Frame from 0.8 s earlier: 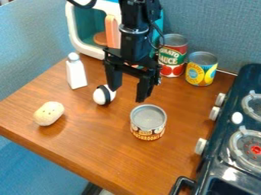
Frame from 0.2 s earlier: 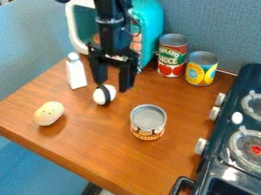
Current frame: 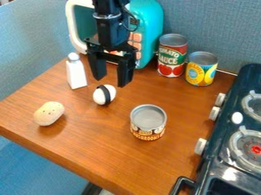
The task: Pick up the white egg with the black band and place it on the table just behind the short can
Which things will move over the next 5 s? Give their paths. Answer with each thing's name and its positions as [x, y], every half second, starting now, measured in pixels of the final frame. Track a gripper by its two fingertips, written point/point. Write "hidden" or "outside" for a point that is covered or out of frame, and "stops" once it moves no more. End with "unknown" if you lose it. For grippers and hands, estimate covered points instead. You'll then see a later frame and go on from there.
white egg with black band: [104, 94] [104, 94] [104, 94] [104, 94] [104, 94] [105, 93] [105, 92] [126, 71] [149, 74] [164, 86] [163, 93]
black robot gripper: [100, 79]/[121, 86] [101, 83]/[123, 90] [100, 85]/[121, 92] [95, 85]/[116, 91] [91, 85]/[111, 90] [92, 89]/[110, 94] [94, 93]/[108, 98] [117, 74]/[131, 80] [139, 77]/[153, 83] [154, 88]/[166, 95] [151, 94]/[166, 100]

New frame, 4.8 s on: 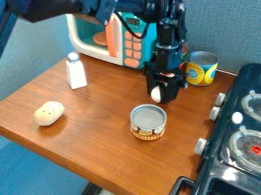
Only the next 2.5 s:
black robot gripper: [152, 96]/[165, 103] [150, 90]/[167, 96] [147, 84]/[169, 89] [126, 82]/[149, 88] [93, 82]/[114, 89] [59, 83]/[80, 90]

